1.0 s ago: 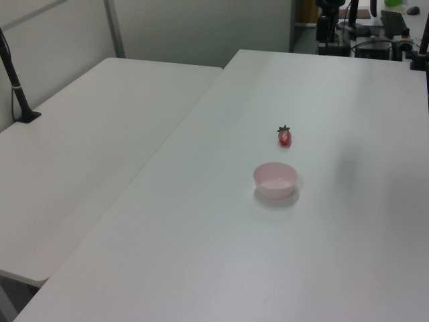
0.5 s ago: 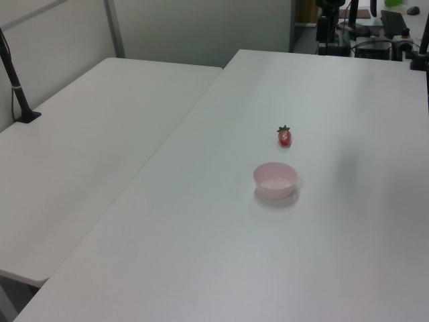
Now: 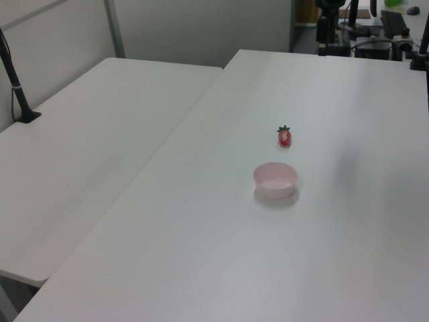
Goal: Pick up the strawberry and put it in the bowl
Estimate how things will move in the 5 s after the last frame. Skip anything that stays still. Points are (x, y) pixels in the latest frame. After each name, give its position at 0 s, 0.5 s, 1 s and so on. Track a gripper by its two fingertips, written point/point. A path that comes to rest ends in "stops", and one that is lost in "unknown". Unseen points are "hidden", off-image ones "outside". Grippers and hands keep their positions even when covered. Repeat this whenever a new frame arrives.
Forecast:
red strawberry: (284, 137) (284, 137) (284, 137) (284, 137) (284, 137) (282, 139) (281, 138) (277, 118) (279, 151) (281, 172) (281, 178)
gripper: (330, 44)/(323, 56) (314, 57)/(308, 70) (291, 91)/(285, 106) (294, 120)/(279, 134) (294, 133)/(272, 143) (288, 140)/(273, 147) (284, 140)/(275, 144) (279, 121)/(270, 125) (278, 152)/(270, 158) (283, 162)/(271, 177) (291, 112)/(279, 130)

